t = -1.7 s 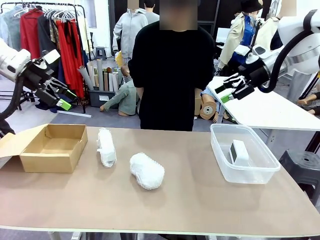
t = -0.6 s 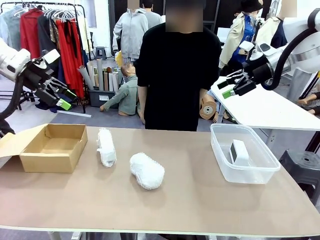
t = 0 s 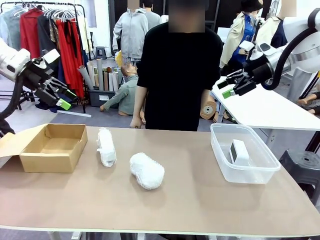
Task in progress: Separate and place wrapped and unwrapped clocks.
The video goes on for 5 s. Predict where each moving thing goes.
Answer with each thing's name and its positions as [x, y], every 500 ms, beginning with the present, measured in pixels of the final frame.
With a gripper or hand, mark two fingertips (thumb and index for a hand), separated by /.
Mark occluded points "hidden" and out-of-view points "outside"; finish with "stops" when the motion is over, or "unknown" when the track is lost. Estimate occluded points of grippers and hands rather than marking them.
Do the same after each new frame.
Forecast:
human hand: [139, 128]/[136, 131] [142, 111]/[137, 115] [149, 111]/[143, 119] [156, 126]/[149, 138] [153, 125]/[147, 136] [152, 124]/[146, 135] [152, 123]/[147, 134] [152, 124]/[146, 134] [153, 124]/[147, 134] stops
robot's left gripper: [69, 107]/[75, 98] [69, 107]/[75, 98] [69, 107]/[75, 98] [69, 107]/[75, 98] [69, 107]/[75, 98] [86, 109]/[87, 102] [113, 112]/[104, 107] [116, 115]/[107, 110] [116, 117]/[106, 111] [140, 125]/[122, 121] [147, 140]/[126, 136]

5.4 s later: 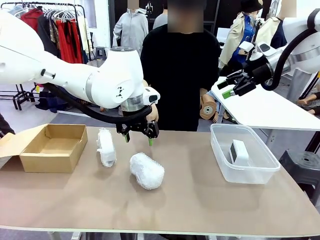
human hand: [155, 124]/[149, 134] [155, 124]/[150, 134] [155, 124]/[150, 134] [155, 124]/[150, 134] [155, 124]/[150, 134] [155, 124]/[150, 134] [155, 124]/[149, 134] [154, 124]/[148, 134] [152, 123]/[146, 132] [148, 119]/[143, 127] outside
robot's left gripper: [151, 143]/[130, 140] [151, 143]/[130, 140] [151, 144]/[129, 144] [154, 148]/[133, 153] [160, 152]/[141, 159] [161, 157]/[143, 164] [160, 157]/[142, 164] [160, 160]/[142, 167] [158, 164]/[141, 172] [155, 165]/[139, 173] [152, 169]/[139, 175]

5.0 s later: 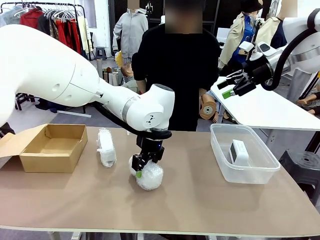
rounded bubble-wrapped clock: [146, 172] [146, 169] [148, 157] [148, 136] [153, 103] [150, 91] [151, 90] [151, 90] [152, 91] [123, 72] [75, 63]
robot's left gripper: [152, 169]/[139, 175] [150, 169]/[141, 173] [153, 156]/[141, 159] [156, 135]/[141, 134] [163, 101]/[148, 98] [159, 87]/[144, 84] [162, 90]/[147, 87] [162, 90]/[147, 87] [162, 91]/[147, 87] [137, 76]/[123, 70] [89, 66]/[75, 58]

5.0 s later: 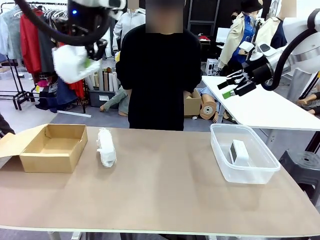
rounded bubble-wrapped clock: [75, 63] [67, 77] [59, 91] [56, 96] [52, 101] [49, 106] [48, 122] [50, 126] [50, 128] [47, 132] [46, 135]
robot's left gripper: [89, 66]/[75, 58] [68, 84]/[53, 76] [70, 91]/[55, 85] [68, 94]/[54, 88] [63, 94]/[49, 91] [57, 106]/[44, 104] [56, 121]/[43, 120] [58, 125]/[45, 125] [58, 128]/[45, 127] [54, 131]/[42, 131] [52, 136]/[40, 134]

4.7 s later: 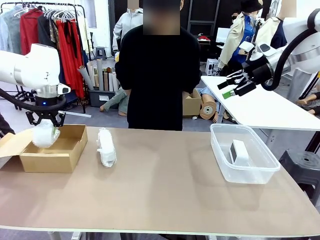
rounded bubble-wrapped clock: [46, 134] [46, 136] [46, 139] [47, 141] stops
robot's left gripper: [53, 133]/[40, 132] [53, 137]/[40, 135] [53, 139]/[42, 137] [55, 142]/[44, 140] [55, 144]/[44, 142] [55, 145]/[43, 143] [57, 145]/[40, 142] [60, 141]/[39, 137] [59, 134]/[37, 130] stops

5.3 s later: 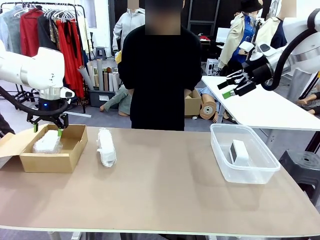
robot's left gripper: [58, 135]/[37, 131] [56, 134]/[36, 130] [50, 119]/[39, 116] [55, 111]/[54, 105] [58, 111]/[58, 105] [62, 110]/[64, 102] [74, 106]/[81, 97] [78, 97]/[85, 87] [87, 90]/[88, 81] [91, 94]/[93, 86] [90, 95]/[92, 86]

